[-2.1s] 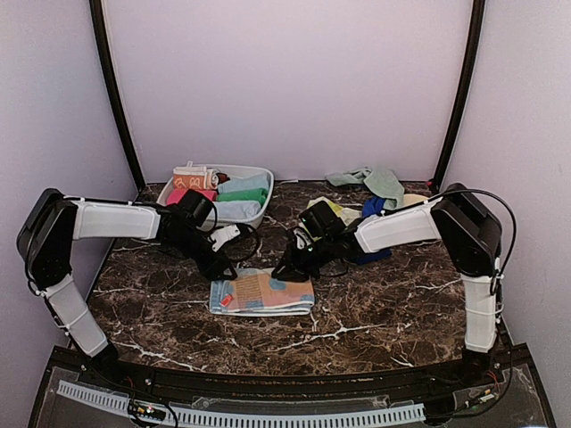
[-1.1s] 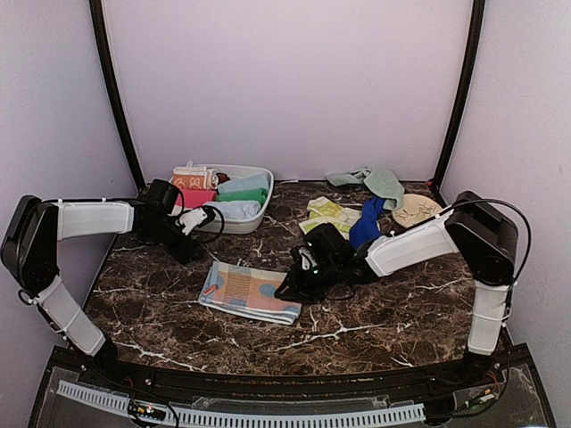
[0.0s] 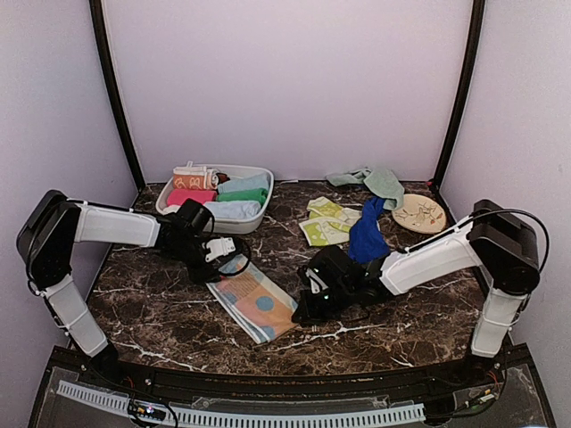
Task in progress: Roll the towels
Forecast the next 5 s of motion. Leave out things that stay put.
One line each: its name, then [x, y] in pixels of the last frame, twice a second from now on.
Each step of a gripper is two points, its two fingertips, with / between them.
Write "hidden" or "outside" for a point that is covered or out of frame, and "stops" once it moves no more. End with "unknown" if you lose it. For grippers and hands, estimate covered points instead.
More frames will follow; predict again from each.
orange and blue dotted towel: [253, 298] [251, 291] [253, 290] [255, 295] [256, 298] [268, 291] stops
robot's left gripper: [211, 261]/[217, 280] [229, 232]/[236, 256] [208, 205]/[221, 237] [211, 232]/[217, 262] [227, 271]/[225, 300] [248, 313]/[241, 335] [242, 309]/[239, 327] [247, 276]/[248, 290] [247, 283]/[248, 296] [226, 288]/[228, 302] [231, 299]/[229, 317]
robot's right gripper: [293, 320]/[294, 320] [275, 339]/[278, 338] [245, 324]/[246, 324] [241, 284]/[245, 286] [242, 270]/[245, 270] [269, 264]/[272, 265] [290, 234]/[306, 233] [288, 330]/[294, 303] [280, 340]/[280, 323] [278, 328]/[278, 328] [275, 314]/[275, 314]

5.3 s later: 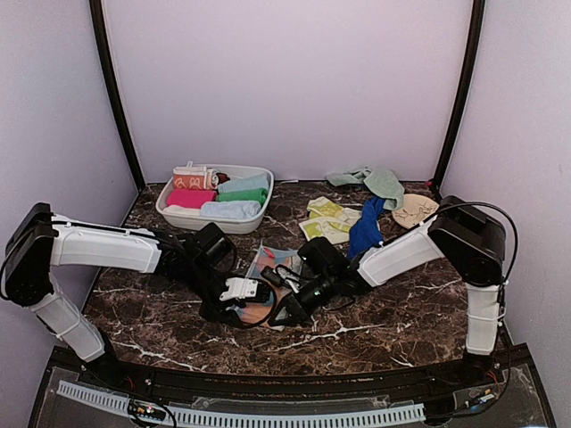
orange and blue dotted towel: [267, 289] [267, 290] [266, 290] [265, 292] [265, 295] [264, 292] [267, 291] [272, 292] [272, 293] [267, 296] [255, 311]
robot's left gripper: [243, 306]/[240, 325] [245, 316]/[245, 317] [245, 312]/[245, 313] [245, 327]/[245, 327] [245, 326]/[245, 327] [236, 315]/[236, 318] [220, 299]/[218, 310] [246, 305]/[240, 324] [248, 307]/[245, 316] [240, 312]/[239, 313] [230, 335]/[229, 337]
robot's right gripper: [271, 323]/[271, 323] [268, 316]/[268, 316] [287, 312]/[293, 305] [263, 348]/[264, 330] [272, 337]/[269, 325] [264, 328]/[264, 328] [269, 323]/[269, 323] [273, 321]/[273, 321] [272, 321]/[272, 321] [288, 294]/[304, 287] [315, 292]/[343, 265]

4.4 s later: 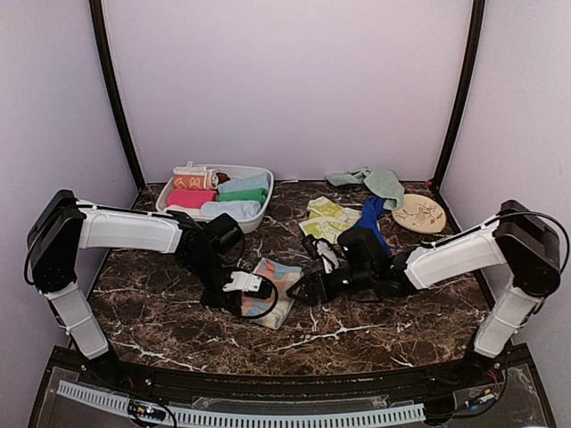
orange and blue dotted towel: [269, 293] [255, 311] [256, 311] [256, 311] [259, 308] [263, 306] stops
robot's left gripper: [240, 312]/[239, 313] [230, 335]/[229, 337] [235, 336]/[235, 337] [235, 336]/[234, 337] [222, 311]/[219, 320] [234, 310]/[230, 324] [249, 308]/[246, 319] [252, 316]/[252, 318] [251, 321]/[250, 322] [250, 322]/[250, 323] [234, 294]/[235, 302]
robot's right gripper: [288, 294]/[304, 287] [315, 292]/[343, 265] [270, 358]/[267, 330] [262, 342]/[260, 333] [262, 328]/[263, 326] [267, 329]/[267, 328] [269, 329]/[269, 328] [279, 320]/[288, 311] [272, 349]/[286, 308] [264, 342]/[262, 318] [265, 330]/[265, 329]

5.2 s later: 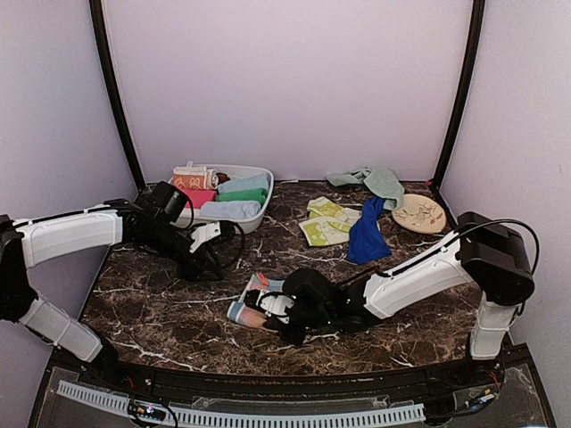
orange and blue dotted towel: [265, 306] [262, 314] [260, 320] [263, 317] [265, 315] [265, 315] [264, 313] [255, 310] [250, 309] stops
robot's left gripper: [222, 266]/[223, 280] [236, 304]/[232, 320] [245, 318]/[244, 320] [246, 318]/[246, 320] [248, 320]/[248, 321] [247, 320]/[247, 321] [246, 320]/[246, 321] [223, 265]/[227, 281] [228, 284]/[226, 308] [238, 301]/[236, 313] [242, 302]/[241, 305]
robot's right gripper: [265, 326]/[266, 325] [263, 329]/[263, 329] [265, 328]/[266, 328] [281, 308]/[300, 293] [322, 285]/[352, 258] [286, 348]/[282, 329] [271, 334]/[269, 321] [260, 320]/[260, 316] [257, 316]/[258, 314] [251, 315]/[252, 315] [273, 313]/[292, 297]

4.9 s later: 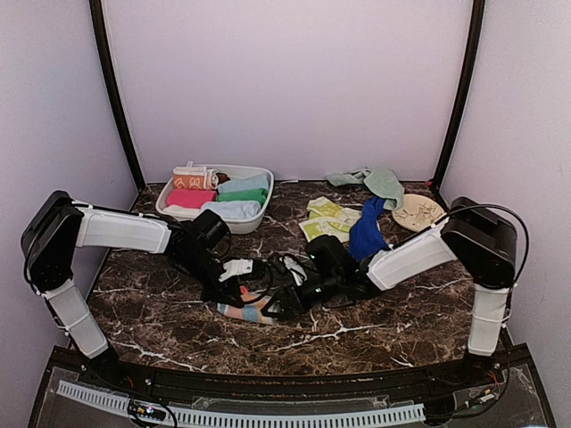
orange and blue dotted towel: [248, 309] [251, 307] [250, 305] [244, 300] [244, 285] [245, 262] [240, 236] [235, 228] [222, 229] [216, 223] [201, 209]
robot's left gripper: [241, 302]/[241, 305] [244, 304]/[244, 306] [243, 303]/[243, 306] [225, 279]/[226, 289] [207, 243]/[214, 258] [225, 249]/[230, 256] [227, 230]/[234, 229] [226, 228]/[232, 225] [226, 230]/[232, 224] [229, 222]/[229, 221] [192, 166]/[194, 170]
robot's right gripper: [263, 312]/[277, 303] [264, 342]/[276, 301] [258, 323]/[258, 293] [254, 314]/[255, 306] [244, 300]/[249, 295] [252, 262]/[257, 262] [241, 237]/[247, 237] [231, 235]/[237, 235] [222, 236]/[227, 234] [211, 235]/[223, 232] [260, 206]/[277, 202]

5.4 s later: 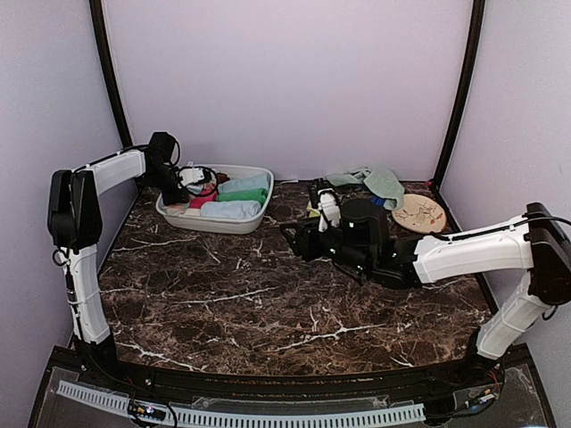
robot's left gripper: [184, 196]/[186, 201] [179, 197]/[179, 202] [185, 184]/[182, 213] [182, 179]/[178, 208] [178, 161]/[178, 190] [177, 164]/[180, 193] [168, 145]/[177, 174] [116, 136]/[144, 152] [146, 237]/[173, 244] [135, 232]/[164, 236] [134, 228]/[163, 232]
robot's right gripper: [281, 226]/[297, 222] [283, 230]/[297, 227] [284, 231]/[300, 228] [284, 232]/[300, 228] [283, 233]/[299, 229] [282, 235]/[297, 231] [282, 231]/[311, 224] [360, 195]/[394, 199] [426, 228]/[460, 233] [443, 225]/[474, 232] [433, 222]/[463, 225]

